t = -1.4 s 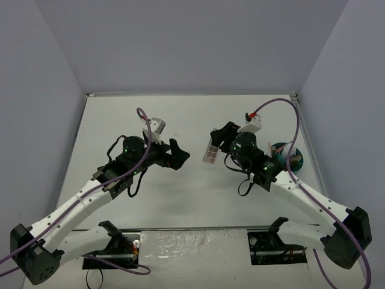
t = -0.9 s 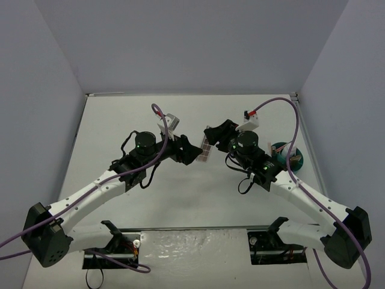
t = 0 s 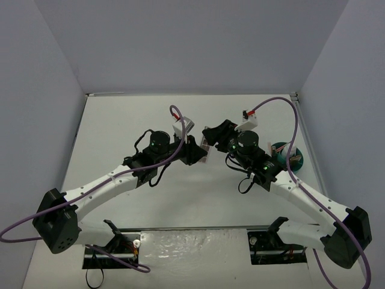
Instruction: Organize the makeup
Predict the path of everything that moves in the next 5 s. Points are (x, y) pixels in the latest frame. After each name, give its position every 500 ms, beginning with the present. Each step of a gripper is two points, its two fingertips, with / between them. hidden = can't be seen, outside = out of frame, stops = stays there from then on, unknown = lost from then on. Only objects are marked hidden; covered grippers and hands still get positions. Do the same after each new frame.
eyeshadow palette: (205, 145) (204, 146) (202, 150) (202, 153) (203, 156) (204, 157) (207, 157) (218, 155) (244, 153) (273, 152) (289, 157)
robot's left gripper: (204, 149)/(206, 151) (204, 150)/(205, 152) (196, 155)/(198, 157) (201, 156)/(202, 158) (203, 156)/(204, 159) (206, 156)/(207, 158) (208, 157)/(209, 160) (202, 147)/(213, 168) (163, 130)/(186, 144) (126, 134)/(152, 143) (119, 143)/(145, 151)
robot's right gripper: (204, 131)/(213, 134) (206, 134)/(218, 136) (216, 136)/(237, 135) (208, 153)/(227, 147) (206, 153)/(224, 146) (206, 153)/(223, 146) (210, 151)/(221, 147) (217, 152)/(228, 148) (252, 146)/(265, 143) (276, 143)/(291, 142) (283, 155)/(298, 151)

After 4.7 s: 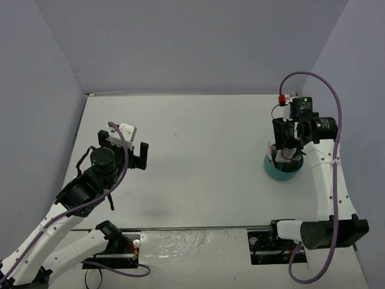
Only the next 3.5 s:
eyeshadow palette: (286, 152) (292, 159) (295, 160) (293, 162) stops
robot's left gripper: (120, 139)/(146, 147) (118, 143)/(144, 151) (114, 143)/(141, 150) (112, 143)/(139, 151) (113, 144)/(139, 151) (112, 144)/(139, 151) (111, 144)/(138, 151) (105, 143)/(132, 148)
robot's right gripper: (280, 146)/(294, 144) (285, 158)/(300, 155) (290, 155)/(304, 151) (291, 157)/(304, 153) (289, 158)/(302, 154) (285, 160)/(305, 155) (295, 138)/(323, 135) (307, 135)/(345, 139)

